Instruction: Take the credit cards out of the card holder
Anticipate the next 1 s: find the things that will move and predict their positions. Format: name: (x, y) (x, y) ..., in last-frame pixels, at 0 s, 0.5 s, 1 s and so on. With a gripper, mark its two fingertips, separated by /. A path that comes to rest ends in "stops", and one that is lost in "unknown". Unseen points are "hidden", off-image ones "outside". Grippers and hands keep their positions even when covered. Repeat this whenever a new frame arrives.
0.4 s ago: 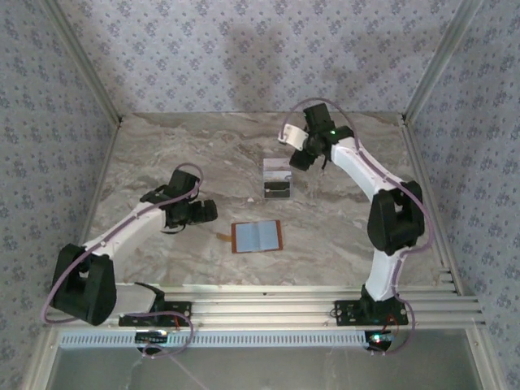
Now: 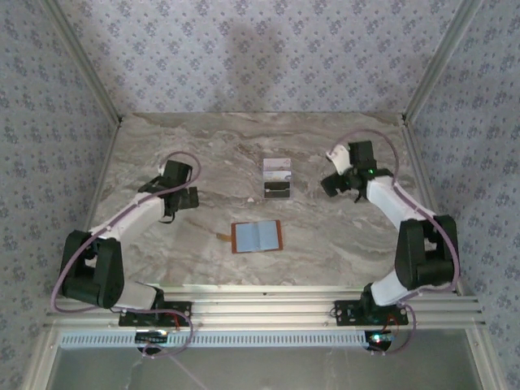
robot's left gripper: (159, 201)/(188, 197) (139, 204)/(167, 197) (147, 188)/(174, 185)
robot's right gripper: (328, 183)/(352, 168) (340, 196)/(368, 192) (344, 188)/(371, 188)

